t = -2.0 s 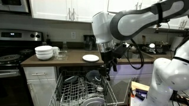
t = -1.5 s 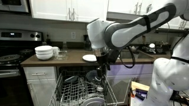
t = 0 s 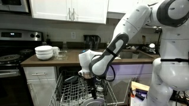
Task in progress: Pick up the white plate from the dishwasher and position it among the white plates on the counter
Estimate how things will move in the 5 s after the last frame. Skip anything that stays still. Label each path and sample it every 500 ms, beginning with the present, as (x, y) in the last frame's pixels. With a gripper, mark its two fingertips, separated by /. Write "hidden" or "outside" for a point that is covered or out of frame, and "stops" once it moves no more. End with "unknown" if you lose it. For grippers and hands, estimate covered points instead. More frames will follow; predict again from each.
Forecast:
white plate: (93, 104) (93, 104) (93, 104) (93, 104) (93, 104) (93, 104) (93, 102) (93, 102) (93, 101) (94, 102) (96, 100)
gripper: (94, 90)/(95, 98) (94, 92)/(95, 100) (94, 91)/(95, 99) (91, 91)/(93, 100) (91, 96)/(91, 102) (90, 97)/(91, 101) (90, 97)/(91, 101) (90, 96)/(91, 100) (90, 96)/(91, 99) (92, 98)/(92, 99) (95, 96)/(95, 97)

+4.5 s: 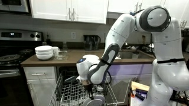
white plate: (94, 102) (96, 99) (96, 97) (93, 98) stops
gripper: (92, 98)/(92, 99) (95, 96)/(95, 97) (97, 89)/(97, 89) (96, 79)/(96, 80) (97, 77)/(98, 82) (95, 79)/(97, 87) (92, 85)/(95, 93) (91, 90)/(94, 97) (91, 92)/(93, 98) (91, 93)/(92, 99) (91, 96)/(92, 98)

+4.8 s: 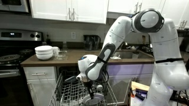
gripper: (91, 95)/(92, 99) (91, 96)/(92, 97) (91, 96)/(91, 97) (90, 93)/(90, 93) (91, 90)/(91, 91) (91, 87)/(91, 87) (92, 86)/(93, 88) (93, 86)/(95, 90) (92, 87)/(95, 93) (92, 91)/(94, 94) (92, 92)/(94, 95)

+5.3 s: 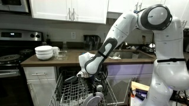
white plate: (93, 100) (93, 100) (93, 100) (93, 100) (93, 98) (93, 97) (93, 95) (92, 93) (92, 91) (92, 88) (92, 85)
gripper: (92, 92)/(94, 96) (92, 94)/(94, 97) (93, 96)/(93, 97) (93, 96)/(94, 96) (94, 94)/(94, 95) (93, 92)/(93, 92) (94, 89)/(94, 90) (93, 87)/(93, 88) (92, 87)/(92, 87) (92, 85)/(92, 86) (91, 84)/(91, 84)

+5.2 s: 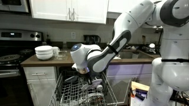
gripper: (91, 83)/(91, 84) (90, 82)/(91, 83) (90, 83)/(91, 83) (91, 83)/(91, 83) (91, 83)/(91, 83) (91, 81)/(91, 82) (93, 77)/(93, 78) (92, 75)/(92, 75) (92, 72)/(92, 73) (92, 73)/(92, 73) (92, 71)/(92, 72)

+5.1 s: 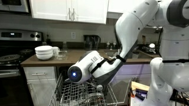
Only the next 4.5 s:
gripper: (93, 71)/(93, 71) (93, 66)/(93, 67) (91, 61)/(91, 62) (92, 59)/(92, 60) (93, 60)/(92, 60) (93, 61)/(93, 61) (91, 60)/(91, 60) (90, 58)/(90, 59) stops

